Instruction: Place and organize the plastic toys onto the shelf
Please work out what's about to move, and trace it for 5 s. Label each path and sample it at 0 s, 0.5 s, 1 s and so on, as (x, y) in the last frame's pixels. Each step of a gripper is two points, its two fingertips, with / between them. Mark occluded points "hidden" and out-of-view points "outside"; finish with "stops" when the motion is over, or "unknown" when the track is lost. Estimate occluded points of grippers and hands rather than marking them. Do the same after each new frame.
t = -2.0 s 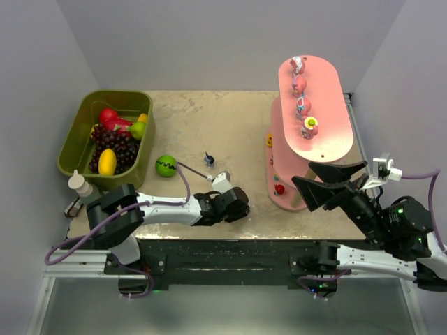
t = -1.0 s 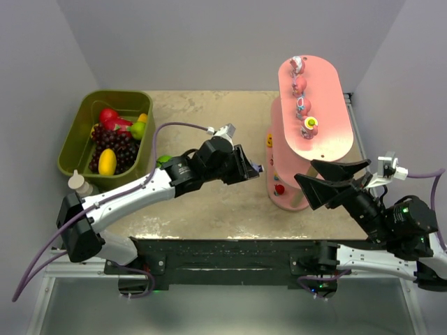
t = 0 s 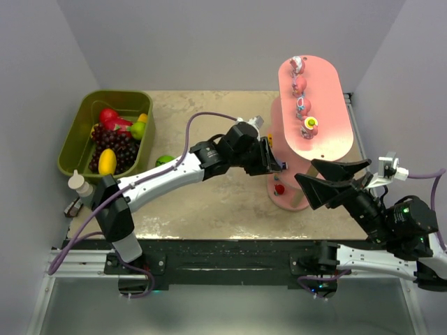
purple-blue toy figure: (281, 166) (291, 165) stops
robot's left gripper: (274, 171)/(281, 169) (285, 169)/(292, 168) (286, 170)/(294, 168) (284, 171)/(295, 169) (284, 171)/(295, 168) (266, 168)/(280, 166) (218, 167)/(234, 163) (200, 164)/(215, 154) (203, 164)/(213, 156) (207, 159)/(211, 156) (210, 155)/(213, 154)
robot's right gripper: (295, 172)/(310, 159) (294, 173)/(309, 160) (296, 173)/(311, 160) (300, 173)/(314, 159) (300, 173)/(314, 159) (301, 172)/(315, 159) (292, 165)/(310, 148) (275, 167)/(294, 148) stops

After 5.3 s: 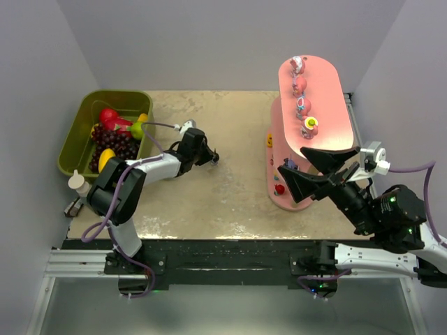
black and lavender toy figure: (214, 158) (225, 150) (238, 139) (255, 133) (269, 128) (275, 126) (279, 127) (280, 125) hidden hidden hidden
robot's left gripper: (211, 155)/(213, 154) (223, 147)/(226, 146) (234, 128)/(236, 127) (256, 121)/(259, 120) (266, 124)/(269, 124) (275, 121)/(278, 121) (278, 123)/(281, 122) (282, 119)/(285, 117) (282, 116)/(285, 115) (280, 116)/(286, 114) (278, 114)/(287, 112)

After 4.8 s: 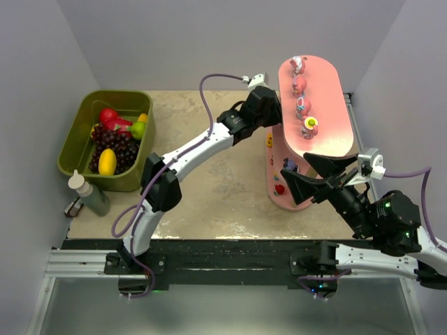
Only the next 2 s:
robot's left gripper: (279, 115)/(286, 113) (277, 114)/(288, 111) (248, 123)/(263, 119) (181, 153)/(206, 151) (155, 164)/(181, 163)
robot's right gripper: (280, 168)/(301, 153) (280, 167)/(302, 153) (287, 163)/(309, 149) (296, 159)/(321, 148) (281, 159)/(308, 148)

